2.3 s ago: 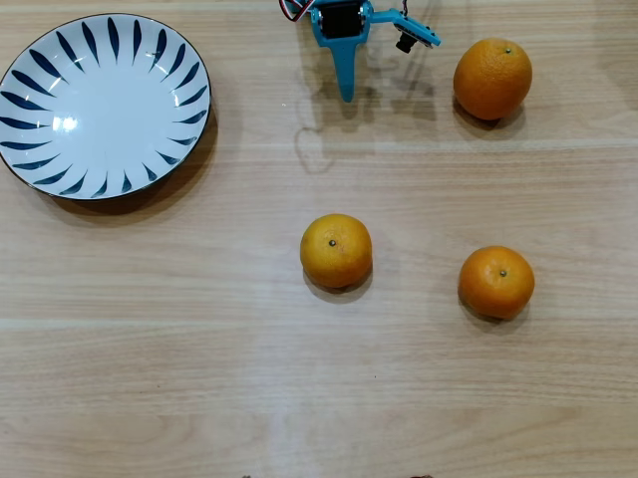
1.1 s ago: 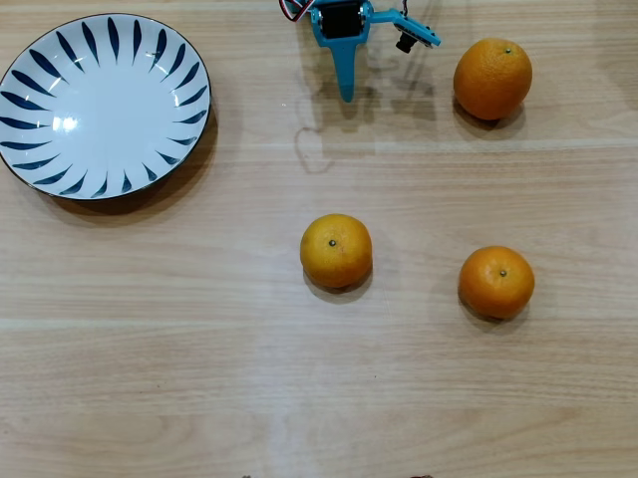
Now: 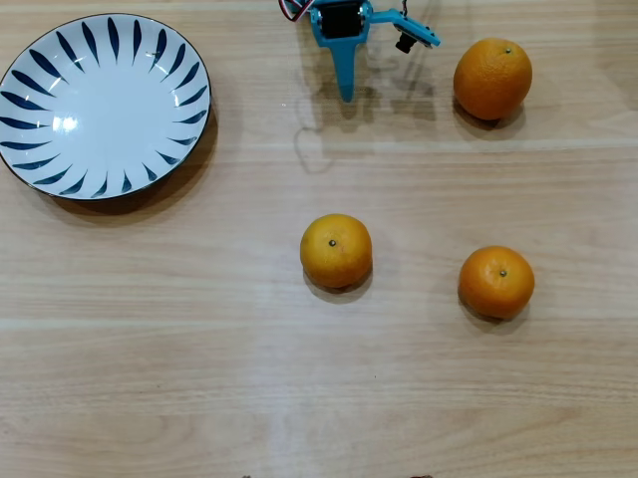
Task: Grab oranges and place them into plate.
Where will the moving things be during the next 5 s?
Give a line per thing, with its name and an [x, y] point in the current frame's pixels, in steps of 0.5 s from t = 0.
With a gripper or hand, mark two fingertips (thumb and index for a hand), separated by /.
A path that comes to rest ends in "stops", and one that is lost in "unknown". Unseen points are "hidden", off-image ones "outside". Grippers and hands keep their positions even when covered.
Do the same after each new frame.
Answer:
gripper: [347, 103]/[347, 103] [347, 98]/[347, 98] [367, 78]/[367, 78] [398, 92]/[399, 92] [402, 167]/[402, 167] [368, 224]/[367, 224] [358, 223]/[352, 224] [366, 221]/[300, 227] [369, 227]/[308, 231] [375, 246]/[313, 251] [370, 258]/[311, 261]

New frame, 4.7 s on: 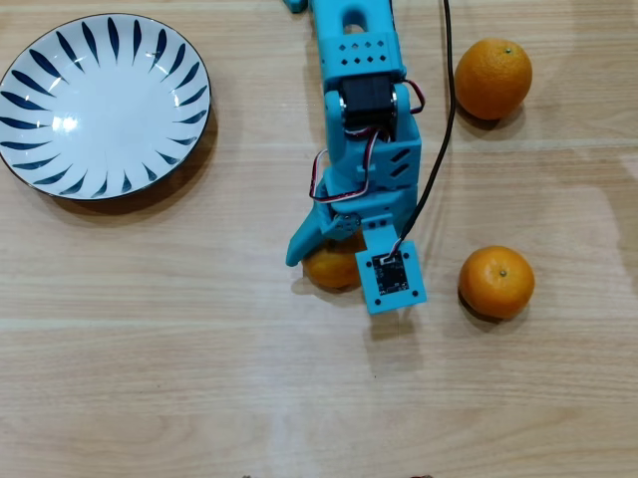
yellowish orange: [336, 251] [340, 245] [343, 238] [241, 126] [127, 20] [74, 47] [64, 56] [54, 65] stops
human hand: outside outside outside outside outside [616, 0]/[568, 0] [615, 0]/[561, 2] [613, 0]/[554, 4] [612, 0]/[550, 5] outside outside
gripper: [375, 256]/[315, 260] [370, 260]/[311, 262] [369, 257]/[329, 259] [301, 169]/[253, 168] [168, 41]/[121, 25] [108, 84]/[66, 68] [106, 88]/[70, 72] [107, 89]/[55, 67] [130, 103]/[83, 86] [270, 40]/[270, 40] outside

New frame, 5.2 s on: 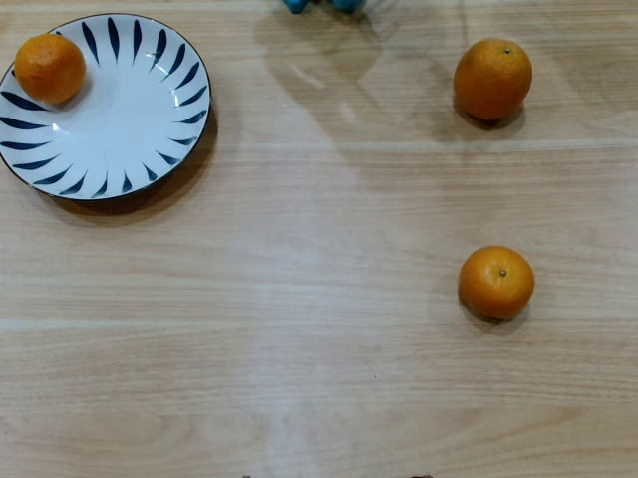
large orange: [492, 80] [492, 80] [492, 80] [492, 80] [492, 80] [492, 80] [492, 80] [494, 80] [496, 81] [491, 73] [482, 59]
gripper: outside outside outside/[500, 5] [556, 11]/[494, 38] [544, 18]/[464, 47] [563, 27]/[470, 64] [545, 60]/[457, 92] [526, 75]/[441, 99] [531, 84]/[452, 110] [534, 89]/[481, 106] [513, 69]/[460, 90]

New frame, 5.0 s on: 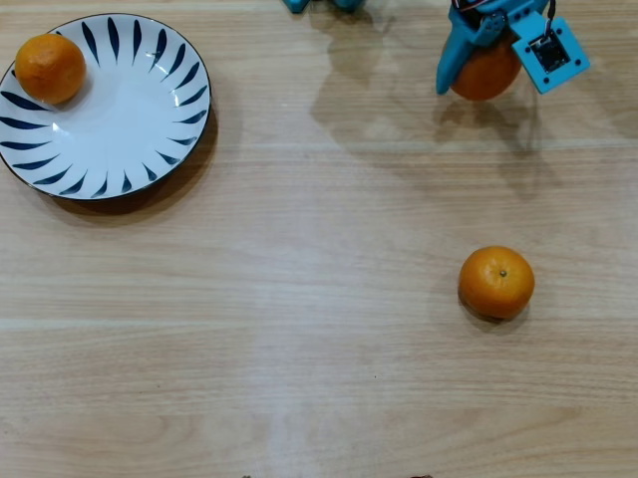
large orange: [482, 59] [412, 12] [266, 0] [163, 18] [123, 63] [117, 77] [116, 82] stops
gripper: [513, 69]/[460, 90] [457, 15]/[398, 43] outside/[243, 6] [197, 44]/[128, 31] [171, 95]/[111, 86] [145, 98]/[85, 86] [143, 98]/[55, 79] [222, 123]/[150, 121] [440, 79]/[435, 81] [539, 86]/[533, 89] [523, 193]/[516, 196]

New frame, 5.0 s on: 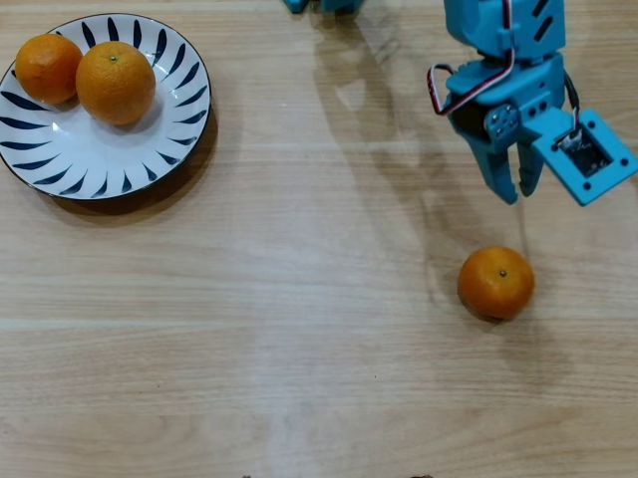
small glossy orange: [496, 282] [496, 282] [496, 282] [496, 282] [496, 282] [496, 282] [497, 282] [502, 282] [509, 279] [464, 205] [319, 83]
gripper: [523, 193]/[516, 196] [519, 236]/[508, 240] [524, 225]/[449, 248] [532, 253]/[463, 276] [548, 259]/[479, 284] [538, 270]/[472, 293] [520, 277]/[468, 292] [516, 280]/[484, 289] [522, 280]/[492, 290] [508, 226]/[475, 237] [341, 72]/[305, 70]

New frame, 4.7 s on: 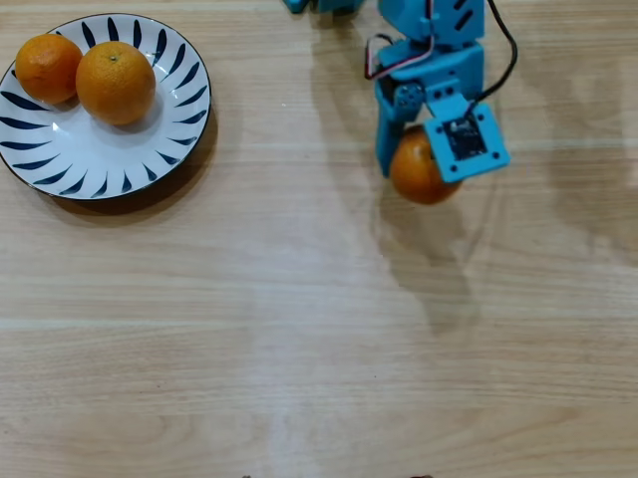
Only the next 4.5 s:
small glossy orange: [428, 164] [246, 29] [171, 69] [134, 114] [105, 142] [72, 145] [66, 145] stops
gripper: [449, 171]/[414, 178] [278, 34]/[243, 30] [189, 55]/[153, 50] [155, 137]/[122, 134] [149, 137]/[66, 127] [172, 115]/[117, 111] [321, 71]/[321, 71] [352, 93]/[352, 93] stops

